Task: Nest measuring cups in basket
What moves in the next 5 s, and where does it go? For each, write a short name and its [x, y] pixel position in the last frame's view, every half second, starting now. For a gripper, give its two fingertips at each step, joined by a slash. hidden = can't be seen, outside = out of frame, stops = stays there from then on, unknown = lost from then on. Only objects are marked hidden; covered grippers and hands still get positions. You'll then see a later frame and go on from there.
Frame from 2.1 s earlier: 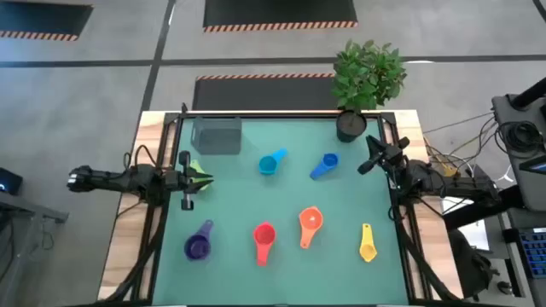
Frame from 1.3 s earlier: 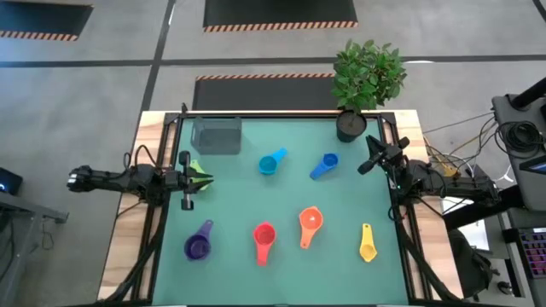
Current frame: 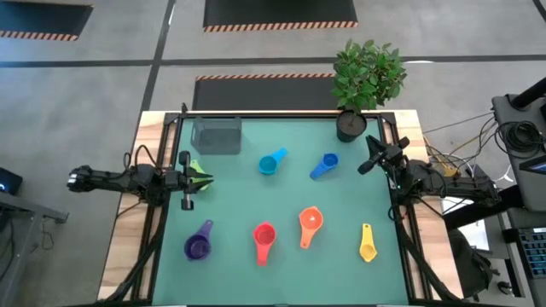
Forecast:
robot's left gripper: [213, 178]/[213, 180] [206, 171]/[206, 174] [188, 161]/[188, 163] [214, 165]/[214, 167] [265, 192]/[265, 194] [292, 209]/[292, 212] [304, 214]/[304, 217] [314, 208]/[314, 215] [320, 205]/[319, 216] [318, 204]/[317, 214] [315, 207]/[314, 211]
robot's right gripper: [366, 136]/[367, 136] [363, 138]/[364, 138] [356, 148]/[356, 147] [359, 154]/[359, 153] [359, 162]/[359, 160] stops

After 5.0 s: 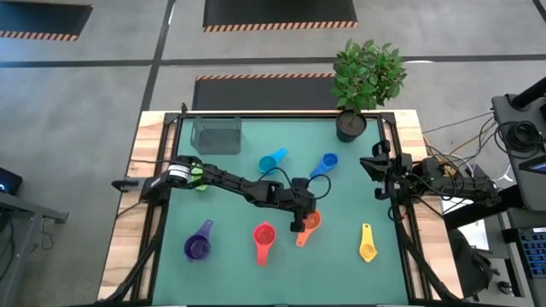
orange measuring cup: [308, 225] [311, 219] [296, 214] [259, 223] [232, 235] [210, 243] [205, 244] [203, 243] [201, 244] stops
robot's left gripper: [315, 207]/[314, 211] [315, 203]/[316, 204] [298, 196]/[298, 196] [240, 208]/[241, 209] [206, 229]/[206, 229] [196, 232]/[197, 232] [191, 231]/[192, 232] [190, 231]/[192, 232] [187, 231]/[191, 233] [204, 264]/[206, 268] [200, 288]/[200, 288]

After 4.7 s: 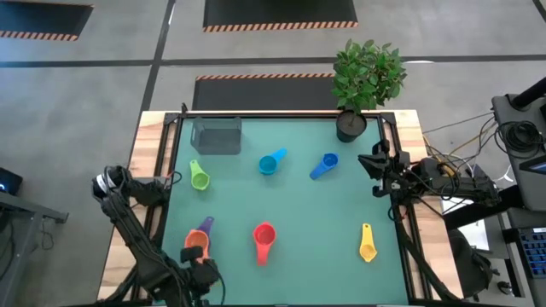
robot's left gripper: [212, 280]/[212, 283] [199, 279]/[199, 279] [212, 257]/[212, 257] [219, 246]/[219, 246] [241, 251]/[241, 251] [226, 243]/[226, 243] [209, 223]/[209, 223] [204, 227]/[204, 227] [231, 229]/[231, 229] [220, 226]/[220, 226] [205, 221]/[205, 221]
robot's right gripper: [356, 159]/[356, 158] [356, 159]/[356, 158] [356, 159]/[356, 157] [356, 159]/[356, 158] [357, 158]/[357, 157] [357, 158]/[357, 157] [356, 159]/[356, 158] [353, 160]/[353, 159] [348, 159]/[348, 158] stops

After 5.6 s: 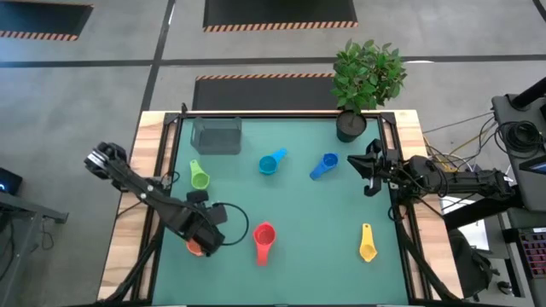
red measuring cup: [264, 240] [264, 240] [264, 240] [265, 241] [265, 242] [265, 244] [267, 242] [277, 228] [250, 215] [220, 222] [211, 227]
robot's left gripper: [214, 219]/[214, 219] [252, 221]/[252, 221] [268, 228]/[268, 228] [277, 232]/[276, 237] [276, 230]/[270, 239] [278, 231]/[272, 236] [275, 234]/[275, 235] [274, 218]/[274, 218] [235, 215]/[235, 215] [202, 228]/[202, 228] [191, 236]/[191, 236]

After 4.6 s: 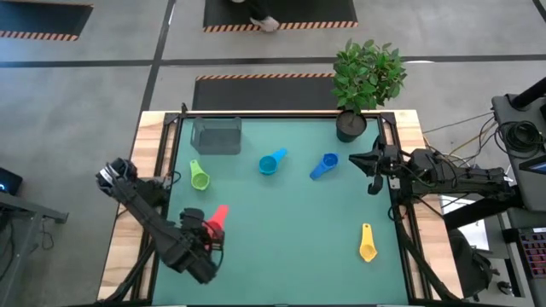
red measuring cup: [215, 224] [210, 228] [205, 231] [202, 234] [201, 235] [200, 237] stops
robot's left gripper: [199, 229]/[199, 229] [190, 235]/[190, 235] [188, 234]/[189, 234] [186, 237]/[189, 238] [188, 245]/[190, 246] [222, 232]/[223, 233] [216, 223]/[217, 224] [211, 220]/[212, 221] [207, 221]/[208, 223] [225, 230]/[226, 232] [217, 224]/[218, 226]

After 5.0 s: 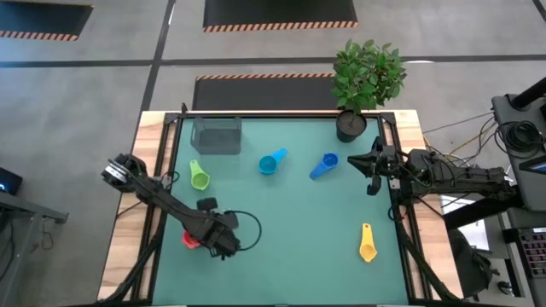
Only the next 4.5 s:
robot's left gripper: [217, 224]/[218, 226] [211, 219]/[211, 222] [194, 221]/[195, 223] [182, 224]/[183, 227] [176, 218]/[177, 220] [181, 212]/[181, 213] [191, 214]/[191, 216] [197, 218]/[198, 220] stops
robot's right gripper: [343, 161]/[343, 160] [340, 166]/[340, 165] [320, 172]/[320, 171] [294, 186]/[293, 185] [263, 192]/[263, 191] [238, 204]/[238, 202] [226, 215]/[226, 214] [223, 238]/[223, 237] [216, 229]/[216, 228] [215, 222]/[214, 221]

